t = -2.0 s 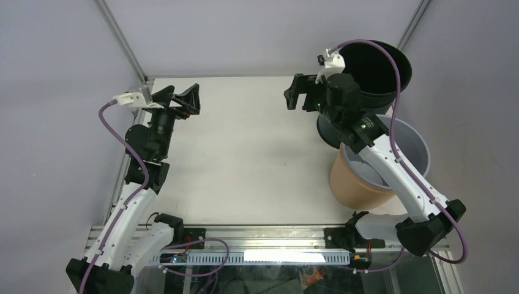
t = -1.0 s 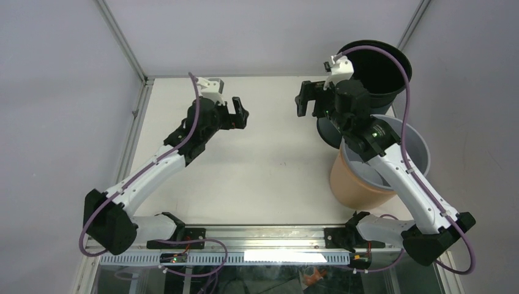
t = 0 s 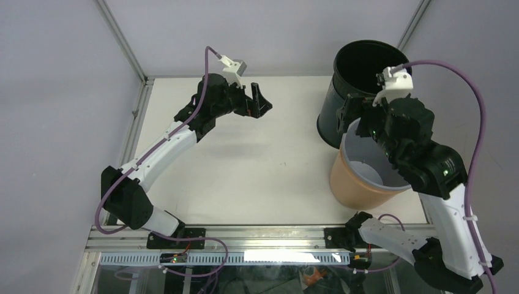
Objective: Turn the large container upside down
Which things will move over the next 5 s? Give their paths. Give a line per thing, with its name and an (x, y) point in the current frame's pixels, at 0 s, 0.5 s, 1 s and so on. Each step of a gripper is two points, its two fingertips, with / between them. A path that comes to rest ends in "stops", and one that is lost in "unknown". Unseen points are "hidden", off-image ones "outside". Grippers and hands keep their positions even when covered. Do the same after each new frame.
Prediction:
grey plastic bin: (380, 158) (380, 158) (380, 158) (337, 140) (285, 116) (275, 100) (276, 97) (275, 97) (275, 97) (277, 103) (277, 94)
orange capybara bin: (373, 168) (373, 168) (373, 168) (332, 152) (282, 126) (272, 110) (272, 107) (273, 107) (273, 107) (274, 114) (272, 114)
robot's left gripper: (252, 100)/(271, 105) (253, 101)/(272, 107) (251, 101)/(271, 106) (227, 100)/(247, 102) (210, 107)/(230, 104) (220, 123)/(235, 115) (231, 118)/(238, 108) (237, 112)/(241, 106) (245, 108)/(245, 107) (245, 110)/(245, 109) (241, 116)/(242, 115)
robot's right gripper: (338, 110)/(370, 109) (332, 140)/(360, 140) (345, 145)/(345, 145) (307, 139)/(307, 139) (256, 125)/(256, 125) (252, 107)/(252, 107) (251, 108)/(251, 108) (247, 109)/(247, 109) (249, 108)/(249, 108) (251, 105)/(251, 105) (249, 100)/(249, 100)

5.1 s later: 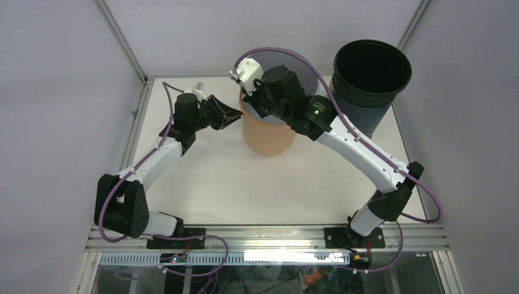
grey plastic bin: (277, 92) (285, 57) (280, 51) (296, 71) (334, 92) (337, 106) (314, 116) (287, 126) (257, 133) (234, 147) (219, 161)
orange capybara bin: (272, 114) (262, 114) (252, 119) (252, 117) (254, 116) (247, 112) (225, 101) (201, 94) (180, 91) (173, 84) (171, 84)
robot's left gripper: (240, 115)/(241, 113) (226, 108)/(234, 101) (212, 99)/(225, 93) (203, 100)/(218, 95) (209, 110)/(223, 106) (223, 109)/(225, 108) (206, 97)/(206, 97) (162, 92)/(163, 92) (145, 90)/(145, 90) (132, 92)/(150, 76) (122, 77)/(143, 58)
robot's right gripper: (250, 97)/(250, 97) (266, 72)/(266, 72) (269, 65)/(269, 65) (305, 72)/(305, 72) (354, 105)/(354, 105) (354, 110)/(354, 110) (327, 118)/(327, 118) (290, 126)/(290, 126) (276, 100)/(276, 100) (250, 117)/(250, 117) (231, 125)/(231, 125)

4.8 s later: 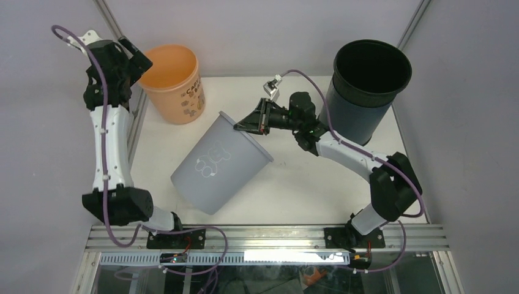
grey plastic bin: (221, 163) (217, 156) (216, 154) (215, 153) (206, 155) (190, 158) (186, 152) (194, 141) (200, 142) (205, 147) (205, 147)
robot's left gripper: (125, 79)/(145, 59) (141, 96)/(161, 79) (148, 102)/(168, 87) (150, 104)/(170, 89) (151, 105)/(170, 89) (151, 104)/(170, 89) (147, 92)/(166, 77) (150, 89)/(169, 75) (153, 90)/(172, 76) (164, 106)/(183, 93) (176, 91)/(198, 81)
robot's right gripper: (235, 126)/(235, 126) (234, 120)/(234, 120) (235, 120)/(243, 124) (235, 126)/(239, 126) (234, 127)/(234, 127) (220, 122)/(220, 122) (220, 124)/(220, 124) (238, 127)/(237, 135) (237, 134)/(249, 145) (244, 131)/(261, 136) (246, 142)/(263, 142)

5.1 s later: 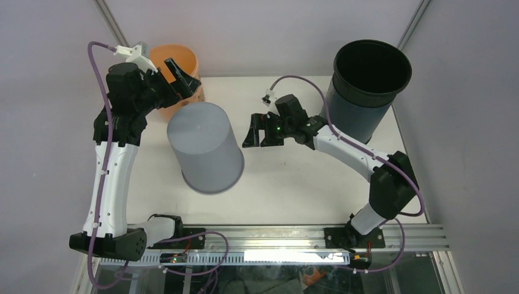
grey plastic bin: (205, 147) (167, 132) (158, 132) (137, 132) (136, 132) (136, 132) (136, 132) (134, 136) stops
orange capybara bin: (171, 84) (171, 84) (171, 84) (171, 84) (171, 84) (171, 84) (171, 87) (191, 88) (245, 90) (254, 109) (254, 112)
robot's left gripper: (177, 91)/(199, 81) (171, 87)/(194, 76) (169, 87)/(192, 77) (171, 86)/(195, 76) (171, 72)/(196, 65) (190, 68)/(206, 67) (197, 69)/(201, 69) (216, 69)/(217, 69) (254, 60)/(255, 59) (244, 77)/(244, 77) (230, 90)/(236, 81)
robot's right gripper: (243, 146)/(260, 145) (190, 154)/(205, 150) (209, 134)/(224, 136) (180, 146)/(195, 148) (229, 131)/(244, 131) (243, 148)/(261, 147) (244, 147)/(262, 146) (250, 145)/(269, 144) (281, 114)/(301, 115) (281, 118)/(299, 123) (277, 129)/(294, 137)

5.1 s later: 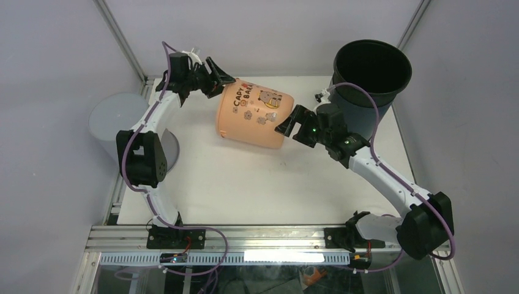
orange capybara bin: (254, 113) (254, 115) (251, 114) (245, 112) (237, 106) (231, 100) (225, 97) (248, 106) (260, 109) (255, 106) (232, 82)
robot's left gripper: (227, 89)/(234, 80) (225, 91)/(236, 88) (227, 89)/(229, 88) (212, 88)/(214, 87) (203, 89)/(204, 88) (194, 86)/(196, 84) (196, 116)/(196, 116) (203, 116)/(204, 116) (194, 78)/(203, 75) (213, 73)/(224, 72) (205, 75)/(218, 73)
robot's right gripper: (276, 129)/(293, 136) (275, 129)/(292, 136) (275, 130)/(291, 137) (276, 126)/(293, 133) (278, 126)/(295, 133) (279, 126)/(296, 133) (279, 125)/(296, 132) (279, 125)/(296, 132) (278, 127)/(295, 134) (266, 128)/(284, 134) (244, 111)/(261, 115)

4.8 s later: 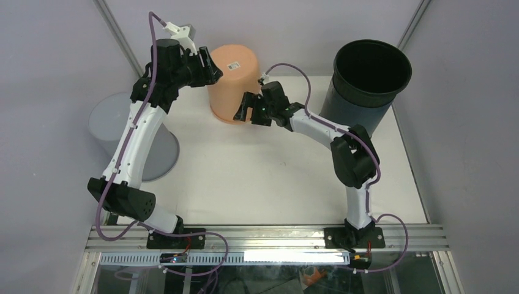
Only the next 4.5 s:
orange capybara bin: (234, 84) (230, 79) (209, 72) (207, 72) (207, 72) (192, 72) (161, 72) (148, 71) stops
robot's left gripper: (209, 74)/(221, 73) (203, 77)/(217, 75) (200, 81)/(214, 79) (212, 83)/(227, 80) (247, 68)/(263, 67) (228, 68)/(247, 66) (175, 78)/(193, 71) (212, 62)/(233, 60) (238, 88)/(258, 87) (249, 107)/(268, 107)
robot's right gripper: (235, 117)/(252, 120) (256, 83)/(270, 89) (228, 81)/(240, 87) (238, 109)/(249, 114) (256, 142)/(271, 142) (262, 146)/(279, 146) (263, 146)/(280, 146) (271, 113)/(291, 110) (322, 68)/(354, 64) (337, 80)/(356, 75)

